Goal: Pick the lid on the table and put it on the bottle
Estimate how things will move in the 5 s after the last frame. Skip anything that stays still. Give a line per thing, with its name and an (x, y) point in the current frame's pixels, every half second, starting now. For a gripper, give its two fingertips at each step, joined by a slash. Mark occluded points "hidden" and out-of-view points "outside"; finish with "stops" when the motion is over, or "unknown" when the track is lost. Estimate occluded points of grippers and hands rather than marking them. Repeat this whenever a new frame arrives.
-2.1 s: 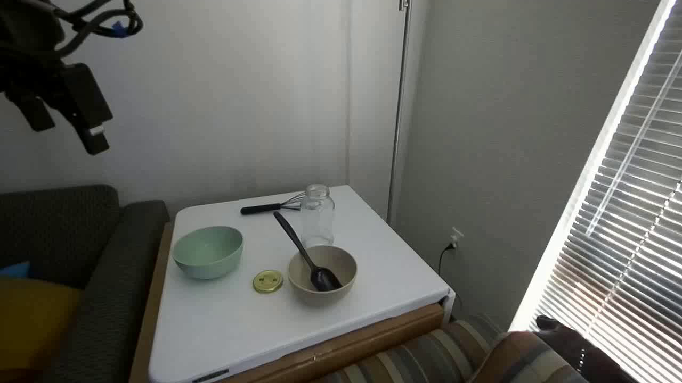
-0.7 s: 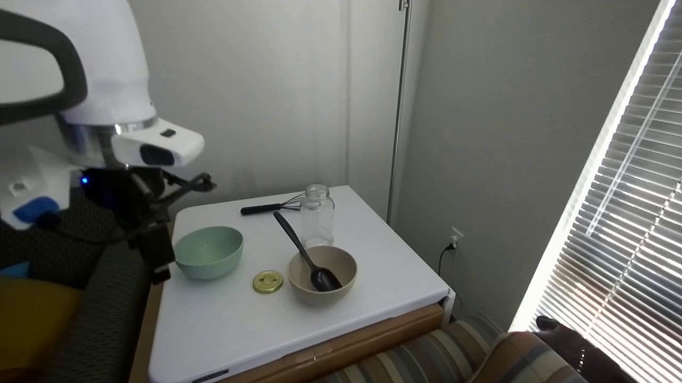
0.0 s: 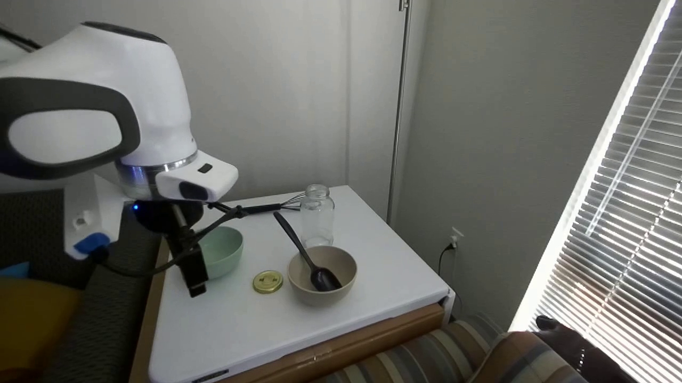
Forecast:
gold jar lid: (267, 281) (267, 281) (267, 281) (268, 281) (269, 280) (270, 280) (261, 283) (253, 286) (244, 289) (229, 269) (242, 227)
gripper: (199, 288)/(182, 256) (223, 311)/(215, 279) (252, 293)/(241, 266) (266, 301)/(256, 274) (268, 298)/(259, 271) (274, 294)/(265, 268) (276, 294)/(265, 270) (277, 290)/(268, 272) (253, 294)/(241, 279) (239, 270)/(224, 266) (251, 227)/(236, 224)

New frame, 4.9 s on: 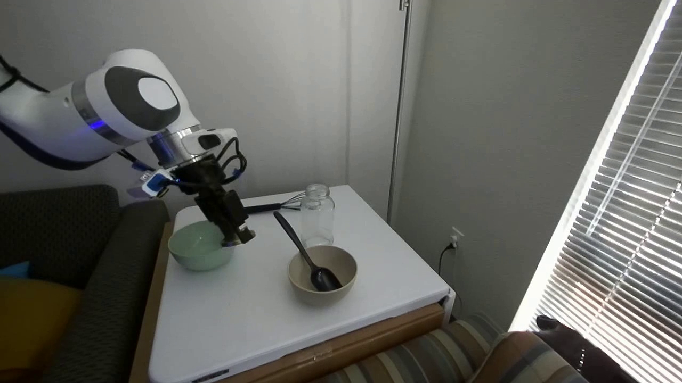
gold jar lid: (239, 237) (252, 199) (262, 173) (285, 180) (304, 188) (310, 185) (316, 183) (320, 181) (322, 183) (324, 185) (319, 189)
gripper: (248, 237)/(233, 235) (263, 201)/(247, 196) (275, 172)/(258, 165) (275, 177)/(258, 171) (324, 189)/(307, 186) (330, 175)/(317, 168) (331, 177)/(322, 167) (324, 190)/(317, 178) (325, 189)/(318, 177) (330, 188)/(324, 177) (323, 195)/(318, 185)

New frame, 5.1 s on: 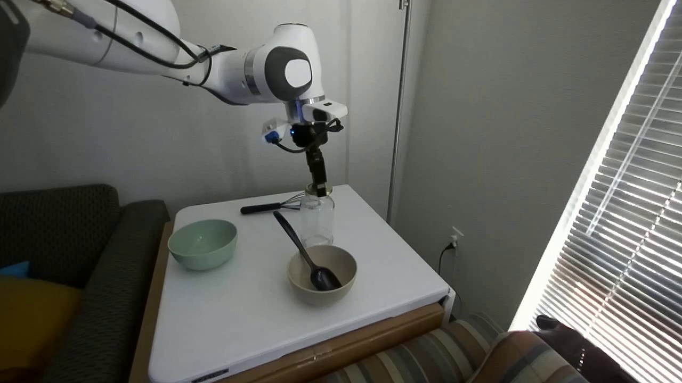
gripper: (323, 195)/(318, 185) (320, 193)/(316, 182) (320, 194)/(316, 183) (321, 194)/(317, 183) (320, 197)/(316, 186) (319, 197)/(315, 186) (318, 196)/(314, 186) (317, 195)/(313, 184) (317, 195)/(313, 184) (315, 213)/(310, 198) (321, 198)/(315, 184)

